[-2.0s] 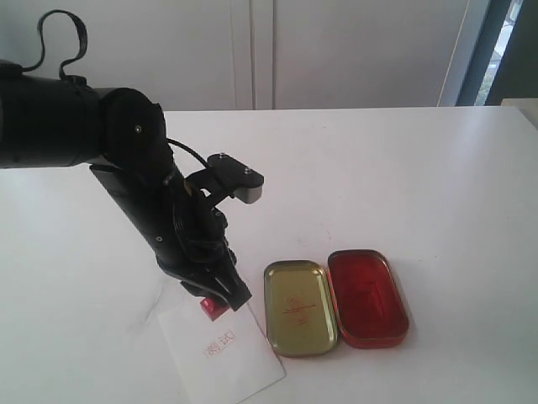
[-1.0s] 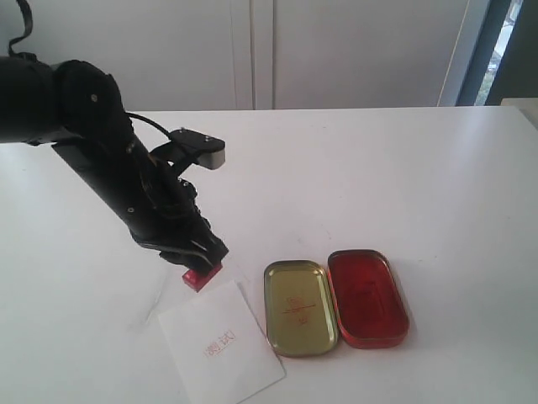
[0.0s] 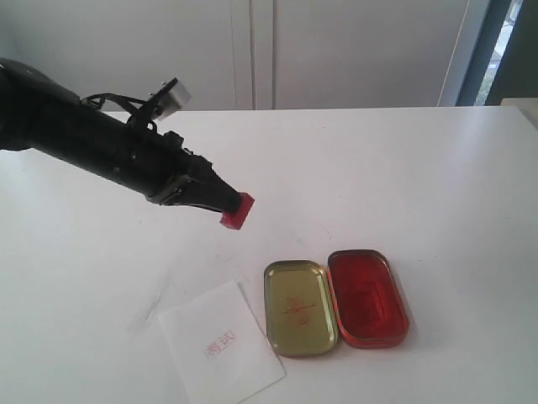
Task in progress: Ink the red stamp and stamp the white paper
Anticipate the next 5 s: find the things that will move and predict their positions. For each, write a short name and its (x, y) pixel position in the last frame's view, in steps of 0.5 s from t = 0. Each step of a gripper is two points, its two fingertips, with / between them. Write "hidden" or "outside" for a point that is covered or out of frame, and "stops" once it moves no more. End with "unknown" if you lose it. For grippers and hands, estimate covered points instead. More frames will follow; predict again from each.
red stamp: (231, 208) (230, 189) (233, 215) (226, 224) (221, 238) (218, 245) (211, 247) stops
robot's left gripper: (233, 213)/(246, 211) (236, 196)/(243, 188) (240, 223)/(247, 213) (232, 234)/(241, 226) (228, 247)/(238, 239) (221, 251)/(234, 240) (208, 255)/(227, 240) (180, 257)/(198, 242) (185, 232)/(186, 230) (152, 243)/(155, 242) (108, 267)/(110, 267)

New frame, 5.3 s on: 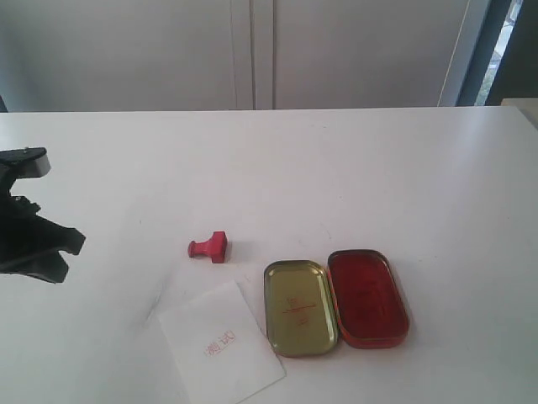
robot's left gripper: (66, 275)/(69, 275) (18, 259)/(22, 259) outside outside outside outside outside outside outside outside outside

